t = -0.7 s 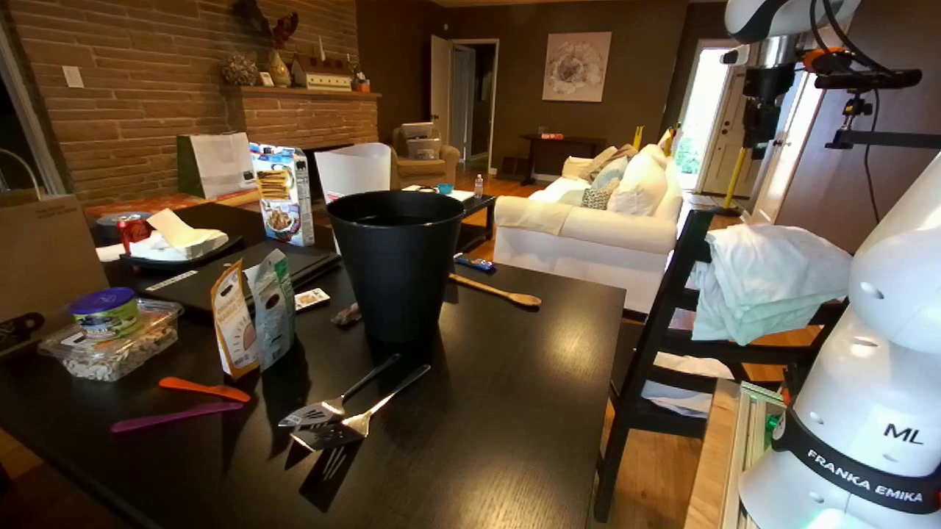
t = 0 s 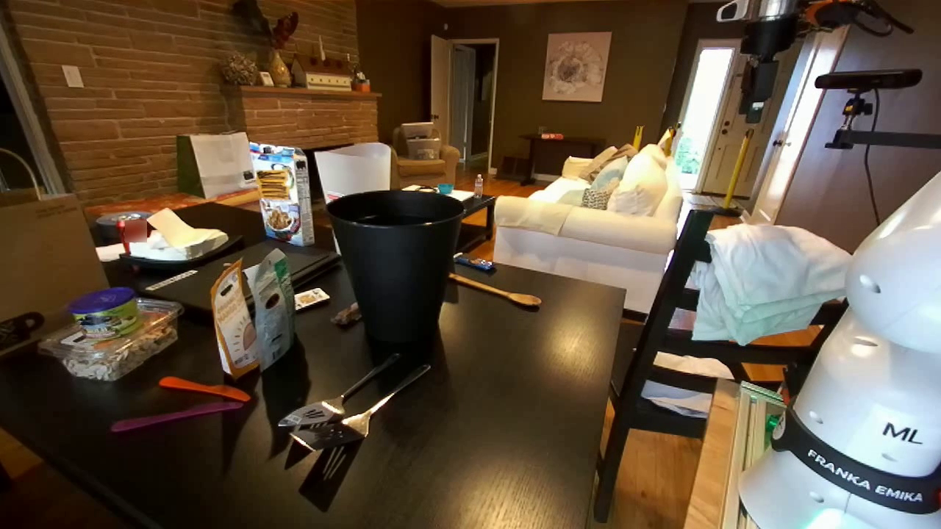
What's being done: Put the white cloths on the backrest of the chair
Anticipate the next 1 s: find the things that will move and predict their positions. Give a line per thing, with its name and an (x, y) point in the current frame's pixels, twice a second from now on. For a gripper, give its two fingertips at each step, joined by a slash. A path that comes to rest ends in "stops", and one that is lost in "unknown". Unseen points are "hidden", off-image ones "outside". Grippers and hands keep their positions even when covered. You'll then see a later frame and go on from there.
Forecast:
gripper: (747, 112)/(753, 121) (757, 81)/(757, 93) (767, 73)/(765, 85)

